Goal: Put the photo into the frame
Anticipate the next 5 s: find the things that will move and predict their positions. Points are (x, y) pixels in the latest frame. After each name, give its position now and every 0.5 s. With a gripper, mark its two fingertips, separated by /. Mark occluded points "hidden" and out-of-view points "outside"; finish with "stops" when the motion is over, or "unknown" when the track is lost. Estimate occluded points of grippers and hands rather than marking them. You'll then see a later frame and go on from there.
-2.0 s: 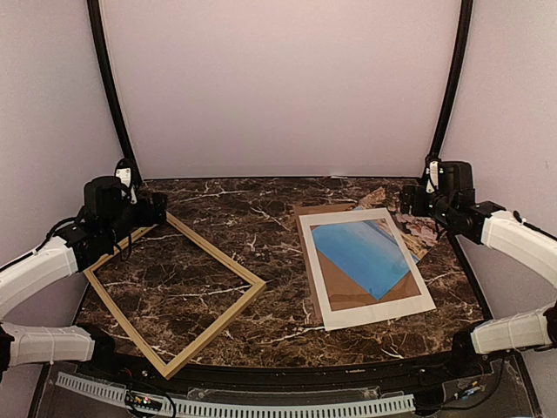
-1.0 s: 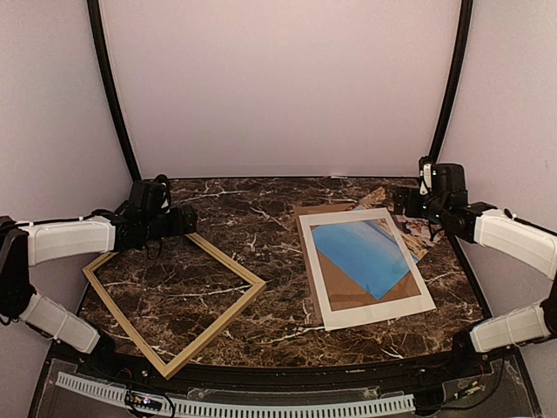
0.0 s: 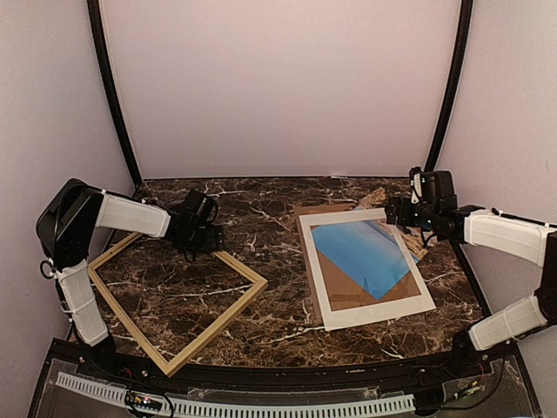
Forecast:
wooden picture frame: (173, 280) (175, 278) (180, 268) (184, 258) stops
clear plastic sheet: (358, 262) (358, 262) (358, 262) (358, 262) (358, 262) (353, 262) (348, 262) (342, 262) (336, 260) (333, 259) (330, 259)
white mat board: (361, 263) (361, 263) (361, 263) (361, 263) (361, 263) (356, 264) (350, 266) (344, 267) stops
robot's left gripper: (193, 244)/(220, 241) (197, 244)/(221, 242) (223, 241)/(242, 243) (232, 240)/(248, 246) (242, 233)/(267, 243) (284, 255)/(307, 258) (289, 262)/(310, 260) (288, 262)/(307, 260) (278, 262)/(292, 260) stops
robot's right gripper: (386, 207)/(416, 210) (385, 210)/(414, 213) (384, 217)/(414, 220) (399, 234)/(425, 240) (391, 243)/(411, 248) (388, 242)/(400, 246) (383, 243)/(391, 247) (380, 239)/(386, 242) (375, 241)/(380, 244) (372, 246)/(376, 249) (368, 251)/(368, 252)

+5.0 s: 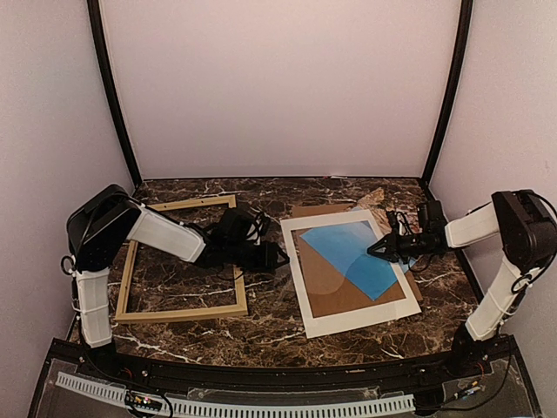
wooden picture frame: (184, 257) (184, 257) (184, 257) (188, 259) (207, 267) (209, 267) (210, 268) (211, 270) stops
clear plastic sheet: (330, 259) (340, 238) (348, 220) (348, 210) (344, 203) (307, 218) (270, 233) (239, 249) (244, 266) (246, 269) (249, 266)
robot's left gripper: (276, 262)/(289, 260) (240, 226)/(265, 228) (217, 245)/(243, 247) (234, 257)/(257, 258) (263, 274)/(285, 277) (226, 223)/(251, 225) (136, 202)/(164, 192) (132, 235)/(161, 224) (138, 252)/(167, 244) (139, 253)/(167, 245) (141, 259)/(168, 249)
robot's right gripper: (368, 251)/(368, 251) (374, 217)/(374, 217) (380, 187)/(380, 187) (383, 175)/(383, 175) (385, 159)/(385, 159) (360, 149)/(360, 149) (261, 147)/(261, 147) (277, 241)/(277, 241) (282, 249)/(285, 252) (286, 253)/(289, 256) (286, 256)/(286, 256)

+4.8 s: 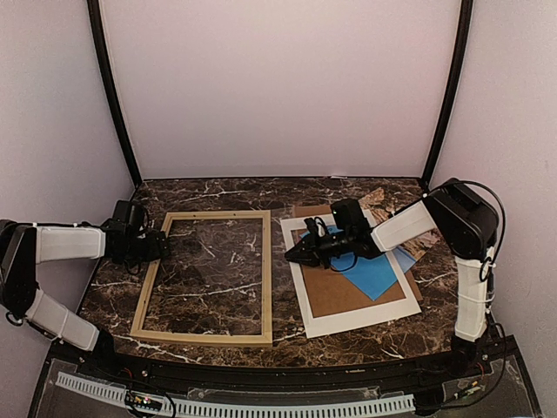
wooden picture frame: (210, 273) (210, 273) (225, 274) (240, 274) stops
clear plastic sheet: (246, 270) (254, 259) (270, 241) (272, 231) (232, 225) (222, 257) (238, 269) (241, 270) stops
white mat board: (344, 267) (344, 267) (344, 270) (356, 269) stops
robot's left gripper: (140, 257)/(168, 248) (148, 263)/(173, 252) (162, 265)/(183, 252) (180, 268)/(201, 256) (137, 237)/(162, 222) (122, 234)/(148, 219) (137, 244)/(163, 230) (145, 245)/(172, 233) (149, 246)/(175, 235) stops
robot's right gripper: (286, 256)/(287, 258) (289, 248)/(289, 248) (303, 214)/(303, 214) (305, 203)/(305, 203) (257, 190)/(257, 190) (254, 235)/(254, 235) (273, 256)/(273, 256) (275, 257)/(275, 257) (278, 258)/(278, 258) stops

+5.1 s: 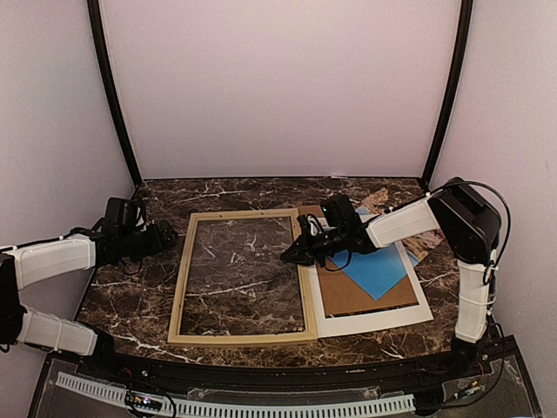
robot's left gripper: (150, 246)/(177, 236) (151, 247)/(177, 236) (151, 247)/(177, 237) (151, 248)/(178, 238) (155, 249)/(182, 240) (176, 248)/(202, 241) (221, 254)/(247, 251) (234, 264)/(260, 262) (233, 263)/(259, 262) (230, 258)/(257, 258) (195, 238)/(226, 242)
robot's right gripper: (282, 257)/(282, 257) (283, 257)/(283, 257) (283, 255)/(283, 255) (283, 255)/(283, 255) (280, 253)/(283, 256) (277, 250)/(287, 258) (280, 253)/(292, 260) (283, 254)/(296, 259) (290, 253)/(304, 257) (298, 250)/(312, 252) (342, 240)/(358, 243)

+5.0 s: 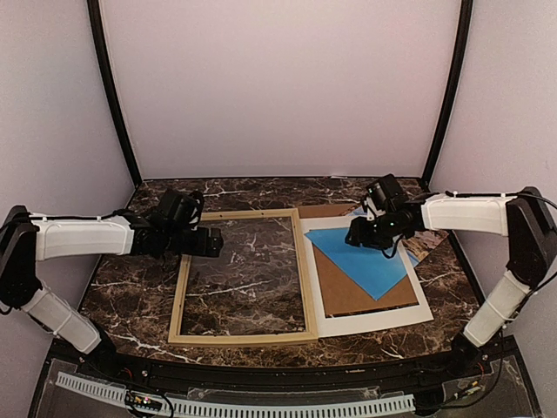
wooden picture frame: (244, 273) (244, 273) (237, 271) (230, 268) (223, 266) stops
clear plastic sheet: (244, 273) (244, 273) (237, 271) (230, 268) (223, 266) stops
robot's left gripper: (190, 239)/(221, 242) (167, 254)/(190, 256) (169, 254)/(186, 256) (155, 246)/(173, 245) (215, 232)/(239, 233) (297, 259)/(323, 266) (309, 277)/(335, 286) (305, 275)/(329, 282) stops
robot's right gripper: (346, 240)/(361, 243) (350, 247)/(366, 249) (351, 250)/(366, 252) (383, 244)/(398, 248) (406, 260)/(421, 266) (403, 264)/(416, 271) (402, 265)/(415, 271) (403, 268)/(411, 273) (404, 274)/(410, 277) (404, 273)/(410, 275) (400, 270)/(409, 274)

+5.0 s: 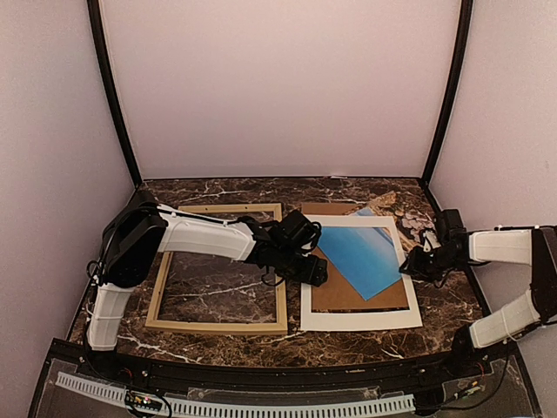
white mat board: (356, 269) (356, 267) (355, 263) (355, 258) (353, 257) (355, 257) (368, 263) (371, 265) (371, 265) (370, 263) (369, 260)
robot's left gripper: (303, 273)/(327, 280) (303, 273)/(327, 280) (304, 274)/(328, 280) (304, 274)/(328, 280) (304, 274)/(328, 280) (304, 274)/(328, 280) (304, 274)/(328, 280) (305, 274)/(328, 281) (314, 270)/(338, 280) (322, 278)/(345, 287) (323, 279)/(345, 287)
robot's right gripper: (400, 270)/(410, 274) (398, 269)/(409, 272) (394, 262)/(406, 265) (392, 263)/(400, 265) (387, 264)/(395, 266) (389, 264)/(394, 266) (391, 262)/(395, 263) (409, 259)/(424, 263) (415, 265)/(431, 270) (415, 266)/(429, 272) (409, 266)/(420, 271)

